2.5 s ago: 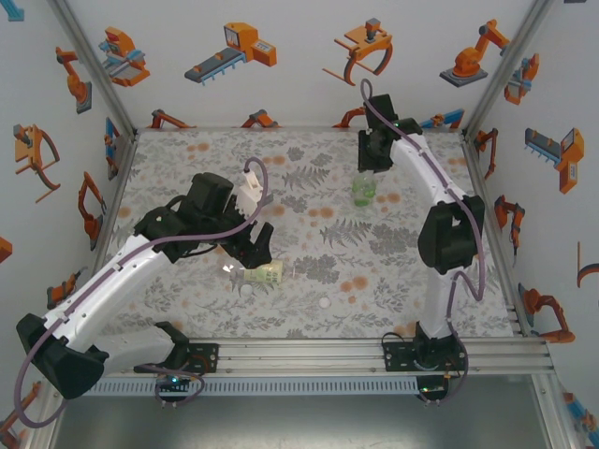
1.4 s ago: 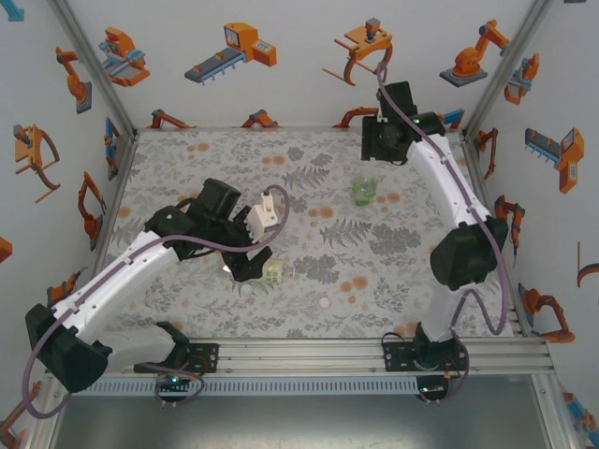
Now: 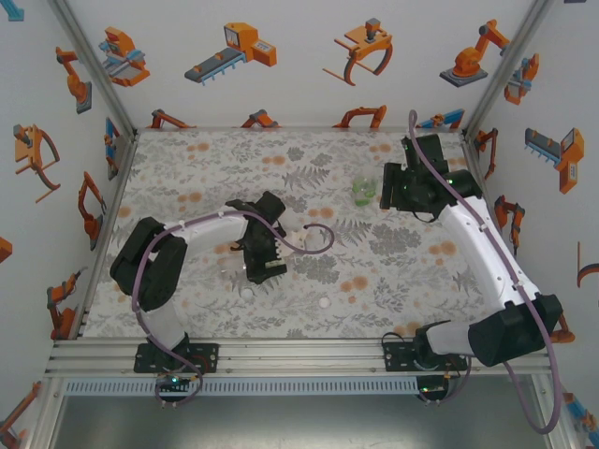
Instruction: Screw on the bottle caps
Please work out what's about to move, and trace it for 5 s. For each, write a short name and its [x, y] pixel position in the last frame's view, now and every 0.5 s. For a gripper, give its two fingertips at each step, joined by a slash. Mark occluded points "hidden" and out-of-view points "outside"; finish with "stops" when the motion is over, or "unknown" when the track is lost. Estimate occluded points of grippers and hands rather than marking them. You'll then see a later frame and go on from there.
clear bottle with pale green label: [256, 266] [256, 264] [266, 244] [282, 213] [284, 198] [281, 198] [279, 198] [278, 196] [278, 195] [269, 188] [245, 172]
robot's left gripper: [273, 256]/[276, 278] [273, 256]/[276, 272] [285, 226]/[290, 244] [292, 200]/[296, 222] [292, 186]/[293, 211] [288, 186]/[289, 211] [286, 185]/[288, 213] [288, 183]/[290, 212] [294, 187]/[294, 214] [293, 190]/[294, 213] [253, 169]/[261, 184]
robot's right gripper: [385, 186]/[405, 188] [386, 186]/[406, 188] [372, 176]/[389, 178] [336, 178]/[343, 159] [295, 192]/[292, 158] [279, 184]/[279, 162] [277, 185]/[277, 161] [278, 178]/[278, 152] [277, 175]/[279, 150] [279, 181]/[282, 147] [288, 187]/[299, 160]

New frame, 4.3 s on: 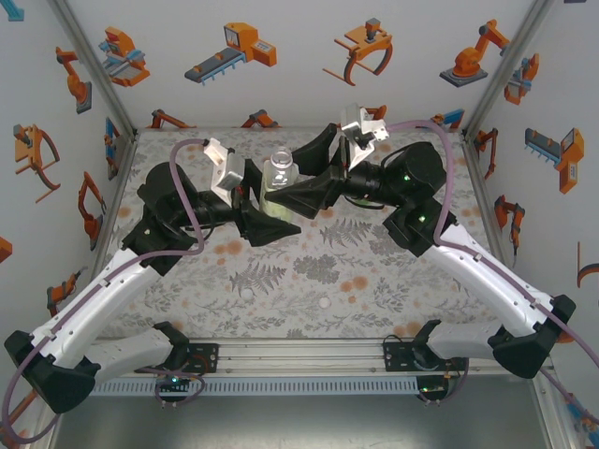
clear bottle with pale green label: [278, 195] [255, 179] [239, 180] [228, 193] [227, 202] [228, 203] [234, 208] stops
robot's left gripper: [294, 190]/[294, 214] [281, 186]/[285, 206] [225, 168]/[236, 180] [230, 189]/[240, 200] [230, 201]/[242, 212] [232, 203]/[243, 213] [238, 207]/[248, 217] stops
robot's right gripper: [277, 174]/[279, 150] [283, 179]/[293, 147] [279, 213]/[291, 193] [291, 237]/[306, 231] [293, 253]/[308, 250] [315, 278]/[329, 276] [315, 285]/[328, 282] [312, 290]/[324, 286] [313, 291]/[324, 287] [312, 291]/[323, 287] [311, 291]/[317, 289]

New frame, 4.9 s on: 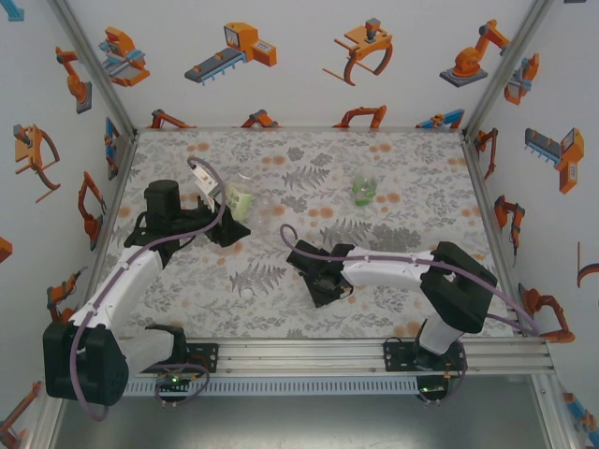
clear bottle with pale green label: [236, 208] [239, 204] [243, 200] [241, 195] [238, 201] [236, 205] stops
robot's left gripper: [239, 207]/[249, 217] [241, 206]/[251, 216] [253, 195]/[261, 204] [248, 192]/[257, 200] [245, 199]/[254, 205] stops
robot's right gripper: [311, 291]/[318, 289] [314, 281]/[320, 281] [328, 268]/[337, 271] [324, 265]/[336, 267] [315, 271]/[328, 269] [316, 270]/[330, 268] [317, 272]/[332, 270] [318, 274]/[331, 272] stops

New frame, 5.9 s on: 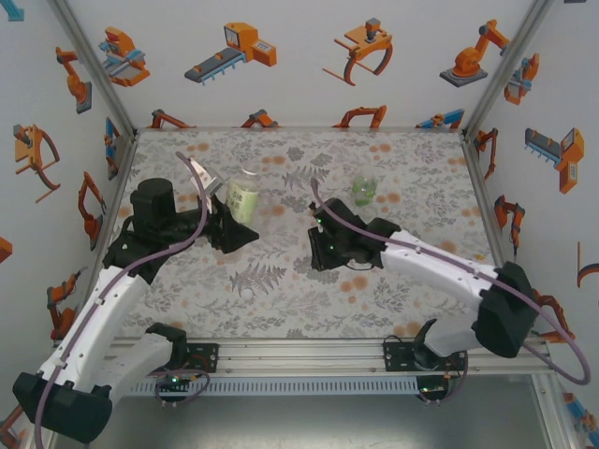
clear bottle with pale green label: [239, 210] [246, 227] [254, 244] [258, 251] [258, 251] [259, 252] [259, 252] [258, 253] [256, 255] [255, 258] [258, 254]
white bottle cap: hidden hidden [306, 238] [305, 239] [302, 240] [300, 242] [297, 244] [295, 245] [292, 248] [290, 252] [292, 246]
robot's left gripper: [245, 207]/[255, 219] [256, 230]/[261, 254] [265, 243]/[267, 268] [267, 242]/[269, 267] [268, 243]/[270, 267] [268, 243]/[269, 268] [268, 244]/[270, 268] [268, 246]/[269, 270] [265, 251]/[265, 275] [262, 254]/[263, 277] [269, 244]/[270, 269]
robot's right gripper: [310, 249]/[320, 247] [307, 209]/[315, 199] [301, 225]/[303, 211] [296, 237]/[297, 222] [292, 239]/[294, 224] [290, 240]/[292, 226] [289, 241]/[290, 226] [287, 242]/[289, 228] [281, 230]/[289, 226] [289, 230]/[298, 236] [285, 217]/[304, 227]

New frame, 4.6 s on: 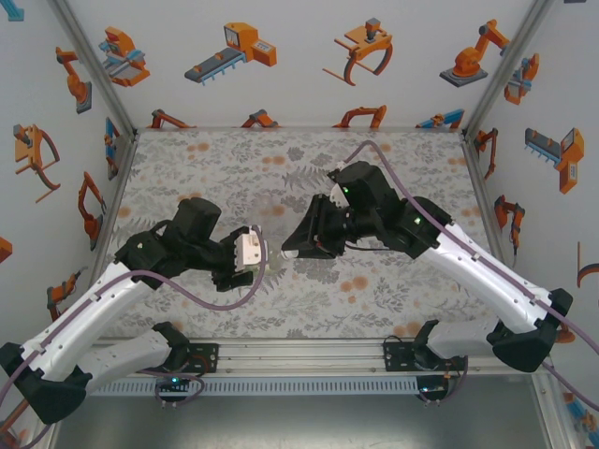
clear bottle with pale green label: [255, 259] [260, 253] [261, 254] [261, 254] [261, 254] [261, 254] [262, 254] [265, 254] stops
white bottle cap: [289, 253] [293, 244] [293, 245] [293, 245] [292, 246] [292, 245] [293, 245] [297, 244] [299, 245] [299, 248] [299, 251]
robot's left gripper: [262, 253]/[263, 277] [269, 244]/[271, 268] [271, 246]/[272, 271] [270, 248]/[271, 273] [271, 249]/[272, 273] [271, 249]/[272, 274] [269, 248]/[271, 271] [270, 251]/[272, 273] [275, 248]/[277, 271] [277, 252]/[277, 276] [277, 254]/[276, 278]
robot's right gripper: [289, 229]/[298, 236] [286, 212]/[306, 221] [296, 224]/[308, 202] [296, 251]/[293, 221] [288, 253]/[284, 230] [286, 250]/[283, 234] [290, 222]/[299, 218] [301, 221]/[310, 227] [297, 194]/[317, 197] [307, 232]/[315, 210] [303, 255]/[301, 227]

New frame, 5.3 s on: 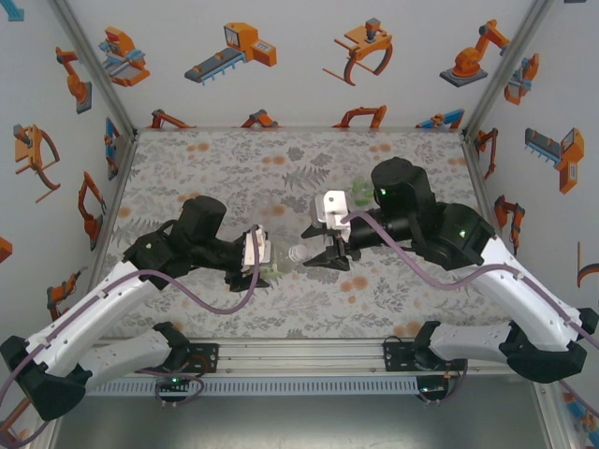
robot's right gripper: [298, 258]/[295, 233] [294, 259]/[291, 238] [292, 256]/[290, 239] [290, 254]/[289, 238] [290, 220]/[298, 217] [298, 217]/[308, 221] [289, 207]/[309, 208] [296, 236]/[304, 208] [297, 261]/[292, 232] [295, 260]/[290, 236] [292, 262]/[287, 241]

